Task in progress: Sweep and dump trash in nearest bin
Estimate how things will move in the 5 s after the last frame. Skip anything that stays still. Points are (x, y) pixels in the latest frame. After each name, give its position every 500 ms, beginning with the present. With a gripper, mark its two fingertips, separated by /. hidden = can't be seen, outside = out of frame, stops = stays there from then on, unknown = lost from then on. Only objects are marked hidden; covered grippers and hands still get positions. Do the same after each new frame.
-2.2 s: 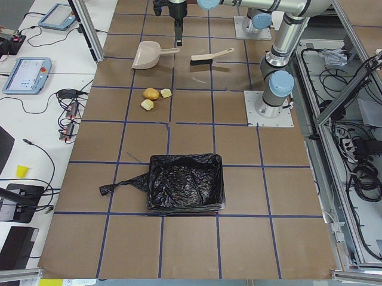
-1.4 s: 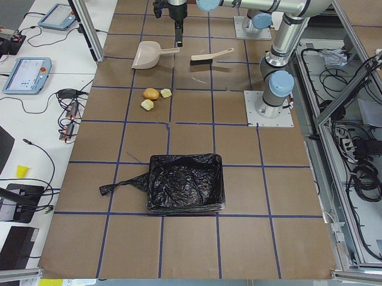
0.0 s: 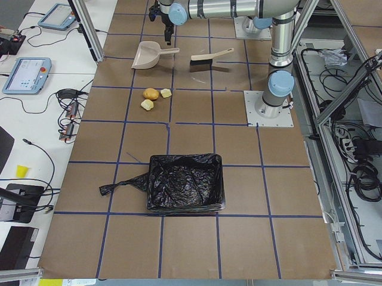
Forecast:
beige dustpan: (151, 55) (151, 55) (151, 55) (151, 54) (151, 53) (151, 52) (147, 53) (143, 55) (142, 66) (144, 87) (146, 108)
robot's left gripper: (169, 46)/(172, 35) (170, 49)/(172, 39) (172, 56)/(174, 46) (173, 57)/(176, 48) (173, 56)/(175, 48) (173, 56)/(175, 50) (173, 53)/(174, 49) (167, 54)/(169, 51) (161, 69)/(164, 65) (162, 97)/(166, 93) (166, 124)/(171, 120)
robot's right gripper: outside outside outside outside outside outside outside outside outside outside (195, 7)/(196, 0)

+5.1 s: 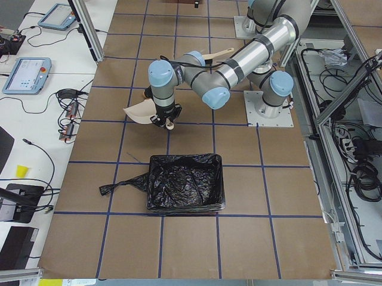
beige dustpan: (147, 113) (154, 119) (160, 126) (165, 129) (162, 125) (159, 122) (157, 122) (157, 121) (157, 121) stops
robot's left gripper: (165, 128)/(171, 125) (160, 145)/(167, 144) (157, 152)/(164, 151) (156, 152)/(162, 152) (151, 146)/(158, 146) (151, 144)/(157, 144) (151, 145)/(157, 144) (151, 143)/(158, 142) (152, 142)/(158, 142) (154, 140)/(160, 140) (154, 139)/(160, 138)
robot's right gripper: (196, 10)/(197, 3) (200, 22)/(201, 15) (208, 39)/(209, 32) (215, 47)/(215, 40) (220, 51)/(220, 43) (222, 54)/(221, 46) (222, 57)/(221, 49) (224, 58)/(223, 49) (224, 58)/(223, 50) (223, 57)/(222, 54) (222, 57)/(221, 55)

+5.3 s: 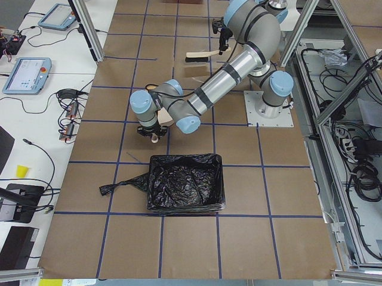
beige dustpan: (159, 117) (159, 117) (159, 117) (159, 117) (159, 117) (159, 116) (159, 115) (158, 112) (156, 111) (154, 110) (152, 110)
hand brush with black bristles: (205, 55) (189, 62) (172, 69) (166, 75) (167, 81) (169, 89) (171, 97) (171, 97) (170, 88) (169, 78) (167, 68)
orange-brown potato: (151, 94) hidden hidden hidden hidden hidden hidden hidden hidden hidden (144, 107)
robot's left gripper: (153, 138)/(160, 138) (153, 138)/(160, 138) (153, 138)/(159, 138) (153, 138)/(159, 138) (153, 137)/(160, 137) (154, 137)/(160, 136) (154, 136)/(160, 136) (154, 133)/(160, 133) stops
robot's right gripper: (219, 56)/(218, 53) (206, 59)/(205, 56) (189, 68)/(188, 65) (181, 75)/(181, 72) (182, 80)/(182, 77) (186, 88)/(186, 86) (185, 96)/(185, 94) (186, 96)/(186, 94) (183, 88)/(183, 85) (181, 78)/(181, 75) (183, 66)/(183, 64)

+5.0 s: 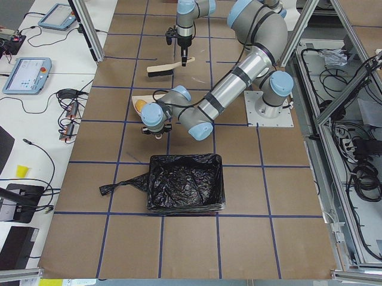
beige dustpan: (152, 110) (161, 123) (169, 135) (179, 150) (192, 167) (194, 178) (194, 189) (195, 197) (195, 199) (191, 193) (185, 176)
hand brush with black bristles: (167, 68) (177, 61) (188, 55) (196, 51) (203, 52) (203, 53) stops
orange-brown potato: (143, 106) (151, 123) (159, 141) (169, 158) (183, 174) (182, 178) (178, 175) (174, 172) stops
yellow bread chunk: hidden hidden (177, 150) (185, 157) (199, 173) (198, 182) (193, 181) (190, 174) (197, 177) (201, 178) (200, 177)
small pale bread chunk: hidden hidden (187, 138) (194, 145) (207, 159) (210, 171) (207, 177) (204, 176) hidden hidden hidden
robot's left gripper: (156, 133)/(162, 132) (164, 139)/(170, 137) (186, 157)/(192, 153) (217, 183)/(222, 177) (229, 193)/(235, 187) (231, 204)/(237, 198) (225, 209)/(231, 203) (229, 216)/(236, 210) (230, 212)/(237, 206) (224, 211)/(233, 206) (222, 201)/(231, 197)
robot's right gripper: (183, 67)/(183, 64) (190, 58)/(190, 56) (203, 51)/(203, 48) (212, 50)/(212, 48) (218, 51)/(218, 49) (218, 52)/(217, 50) stops

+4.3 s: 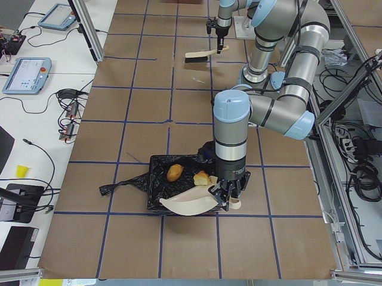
beige dustpan: (194, 200) (188, 183) (182, 166) (167, 145) (151, 122) (134, 100) (129, 86) (127, 76) (128, 66) (133, 60) (139, 55)
robot's left gripper: (226, 210)/(234, 204) (224, 209)/(232, 205) (214, 181)/(222, 177) (188, 148)/(197, 145) (163, 122)/(171, 120) (153, 104)/(159, 102) (148, 94)/(154, 92) (149, 80)/(154, 78) (153, 66)/(157, 63) (159, 58)/(161, 54) (163, 52)/(165, 49)
robot's right gripper: (218, 54)/(218, 52) (218, 55)/(218, 52) (218, 56)/(217, 49) (211, 52)/(211, 44) (200, 42)/(200, 34) (189, 27)/(190, 19) (185, 16)/(185, 8) (184, 15)/(185, 7) (184, 16)/(185, 8) (184, 13)/(185, 5) (183, 12)/(184, 4)

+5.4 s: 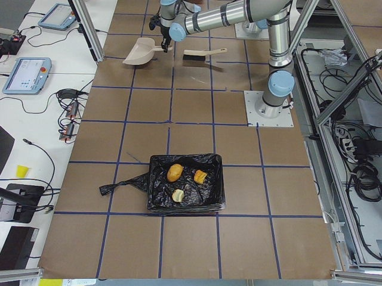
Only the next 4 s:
beige dustpan: (143, 52) (148, 52) (152, 52) stops
robot's left gripper: (166, 53)/(167, 49) (170, 52)/(171, 48) (173, 51)/(175, 46) (169, 53)/(171, 42) (165, 57)/(167, 46) (170, 53)/(171, 42) (172, 45)/(173, 33) stops
robot's right gripper: (183, 12)/(184, 3) (184, 10)/(185, 2) (184, 9)/(185, 1) (184, 6)/outside outside stops

